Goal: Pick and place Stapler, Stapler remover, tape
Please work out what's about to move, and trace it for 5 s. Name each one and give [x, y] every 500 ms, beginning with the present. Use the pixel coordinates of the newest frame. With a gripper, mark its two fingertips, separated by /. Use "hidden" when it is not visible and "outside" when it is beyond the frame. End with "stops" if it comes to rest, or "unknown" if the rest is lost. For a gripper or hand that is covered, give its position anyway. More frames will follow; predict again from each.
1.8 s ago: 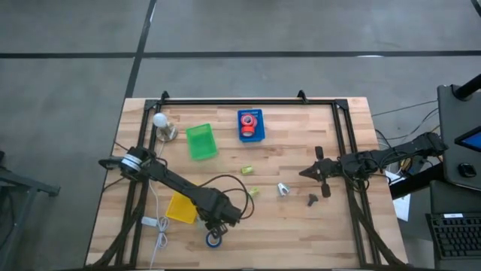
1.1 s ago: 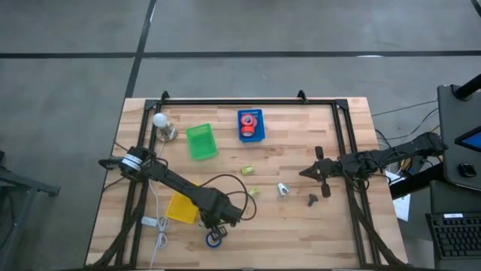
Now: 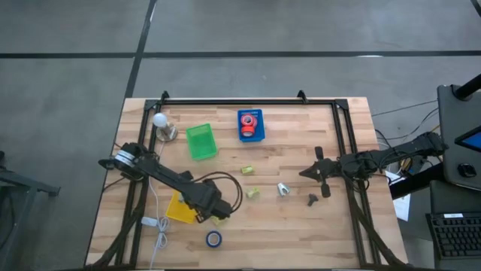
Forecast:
white staple remover: [183, 198] [179, 207] stops
robot's left gripper: [190, 197]/[190, 197] [184, 203]/[185, 206] [203, 198]/[208, 209] [223, 209]/[227, 220] [220, 213]/[224, 223] [220, 213]/[223, 223] [224, 209]/[225, 214] [221, 189]/[223, 195] [209, 148]/[213, 153] [204, 138]/[209, 141] [204, 137]/[209, 138]

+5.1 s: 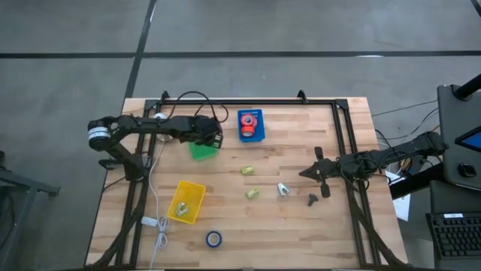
small green stapler: [247, 170] [247, 170] [247, 170] [248, 171] [248, 171] [244, 168] [237, 161] [229, 155] hidden hidden hidden
robot's left gripper: [205, 136]/[210, 138] [204, 134]/[214, 138] [235, 142]/[240, 152] [247, 159]/[250, 171] [247, 165]/[250, 176] [248, 168]/[250, 173] [250, 164]/[252, 169] [231, 153]/[234, 158] [209, 139]/[213, 144] [199, 137]/[203, 142] [194, 136]/[199, 139]

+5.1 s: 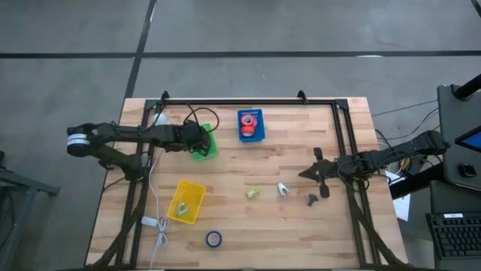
robot's left gripper: [195, 137]/[200, 140] [197, 136]/[204, 139] [211, 130]/[219, 135] [238, 153]/[243, 162] [252, 178]/[256, 188] [255, 184]/[258, 195] [253, 186]/[256, 196] [251, 187]/[255, 196] [250, 188]/[252, 194] [250, 188]/[252, 193] [247, 179]/[249, 185]

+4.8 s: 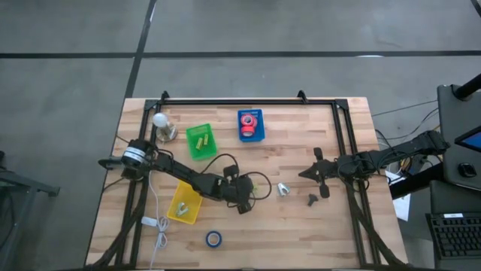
small green stapler: [252, 188] hidden hidden hidden hidden [204, 151] [204, 151] [204, 151] [204, 151] [204, 151] hidden
blue tape roll: [213, 239] [213, 239] [213, 239] [213, 239] [213, 239] [213, 239] [213, 239] [215, 239] [218, 232] [232, 196] [243, 151]
robot's left gripper: [251, 185]/[253, 190] [237, 166]/[239, 172] [215, 138]/[219, 142] [198, 138]/[204, 141] [199, 140]/[208, 145] [218, 168]/[223, 180] [218, 207]/[219, 221] [219, 229]/[218, 240] [218, 229]/[218, 233] [234, 194]/[234, 198] [240, 139]/[242, 141]

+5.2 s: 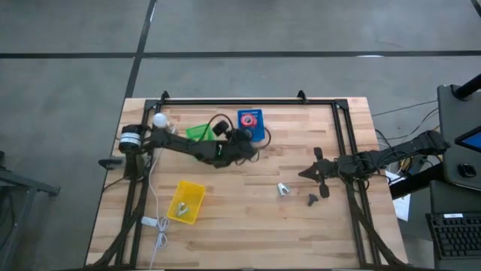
robot's left gripper: [243, 127]/[245, 129] [245, 124]/[247, 126] [243, 122]/[249, 128] [245, 122]/[253, 129] [267, 149]/[270, 159] [275, 172]/[275, 181] [281, 178]/[281, 186] [282, 179]/[282, 185] [259, 177]/[259, 179] [248, 175]/[248, 178] [248, 175]/[248, 178]
robot's right gripper: [299, 175]/[299, 175] [299, 175]/[299, 175] [299, 175]/[299, 175] [299, 175]/[299, 175] [299, 175]/[299, 175] [299, 175]/[299, 175] [298, 175]/[298, 175] [299, 176]/[299, 176] [301, 186]/[301, 186] [317, 201]/[317, 201] [323, 203]/[326, 200]

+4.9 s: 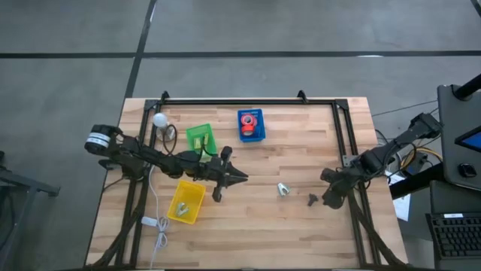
black staple remover: [313, 199] [313, 199] [313, 199] [307, 194] [301, 188] [295, 180] [290, 164] [280, 165] [271, 171] [268, 173] [268, 175]
robot's left gripper: [248, 175]/[248, 178] [248, 175]/[248, 178] [248, 175]/[248, 178] [248, 176]/[248, 178] [248, 176]/[248, 178] [249, 176]/[248, 178] [255, 168]/[256, 174] [269, 173]/[269, 181] [269, 175]/[269, 181] [268, 177]/[269, 181] [269, 179]/[269, 180]
robot's right gripper: [325, 205]/[327, 202] [318, 204]/[321, 201] [316, 201]/[319, 199] [315, 202]/[316, 201] [309, 199]/[309, 199] [300, 187]/[300, 187] [295, 171]/[295, 171] [284, 171]/[284, 171] [275, 177]/[275, 177] stops

